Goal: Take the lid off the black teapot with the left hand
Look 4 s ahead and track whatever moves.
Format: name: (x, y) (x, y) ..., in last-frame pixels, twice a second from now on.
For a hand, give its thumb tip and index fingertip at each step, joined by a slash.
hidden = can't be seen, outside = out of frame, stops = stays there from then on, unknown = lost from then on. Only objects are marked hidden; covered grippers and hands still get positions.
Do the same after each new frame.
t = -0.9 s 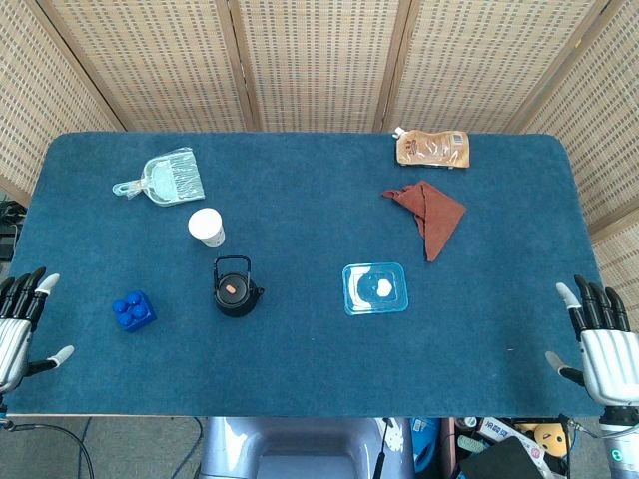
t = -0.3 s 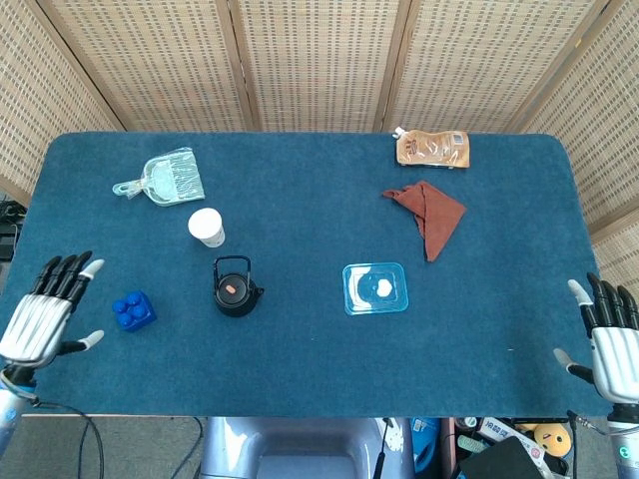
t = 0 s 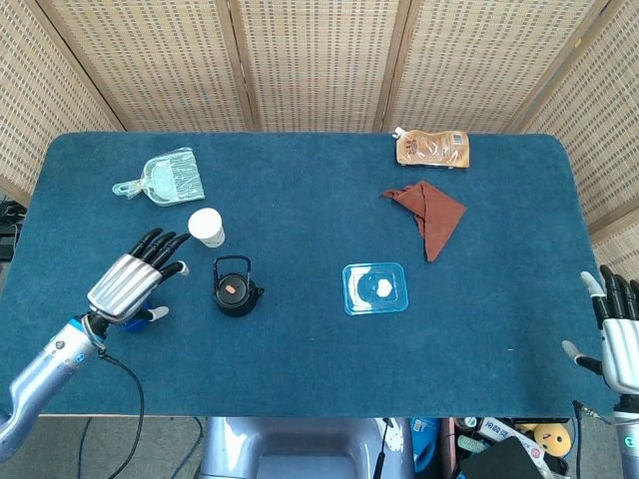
black teapot lid with orange knob: (232, 290) (232, 290) (232, 290) (232, 290) (232, 290) (232, 289) (213, 277) (187, 275) (174, 280)
left robot hand: (167, 310)/(186, 272) (201, 292)/(212, 276) (214, 290)/(224, 276) (223, 290)/(231, 279) (227, 293)/(236, 283) (229, 293)/(237, 284) (210, 281)/(217, 273) (185, 279)/(190, 271) (172, 284)/(177, 276)

